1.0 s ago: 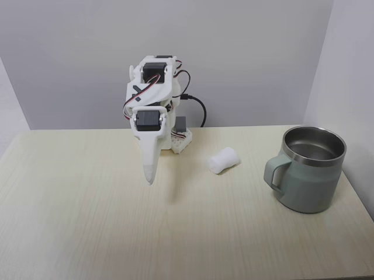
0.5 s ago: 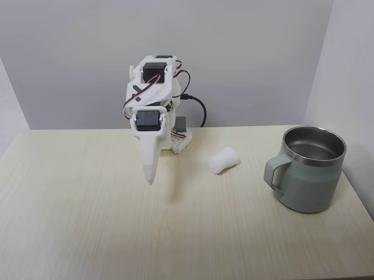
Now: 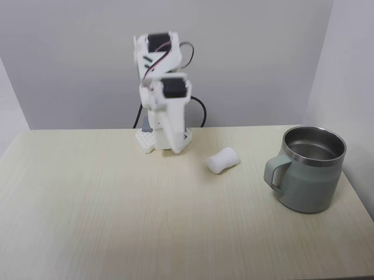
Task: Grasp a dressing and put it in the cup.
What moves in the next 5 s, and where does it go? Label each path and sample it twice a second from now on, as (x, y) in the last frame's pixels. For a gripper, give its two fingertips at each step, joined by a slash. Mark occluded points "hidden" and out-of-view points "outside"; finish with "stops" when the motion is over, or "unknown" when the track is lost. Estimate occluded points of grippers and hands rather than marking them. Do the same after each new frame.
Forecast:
white gauze roll: (223, 160) (223, 160) (223, 160) (223, 160) (217, 160) (216, 159) (228, 118) (261, 99) (290, 111) (306, 132) hidden
white robot gripper: (176, 151)/(178, 153) (189, 146)/(201, 148) (201, 141)/(224, 143) (207, 154)/(233, 155) (206, 162)/(230, 162) (206, 162)/(224, 160) (220, 123)/(237, 118) (255, 106)/(273, 100) (283, 118)/(303, 113) (300, 140)/(320, 136) (296, 133)/(335, 122)

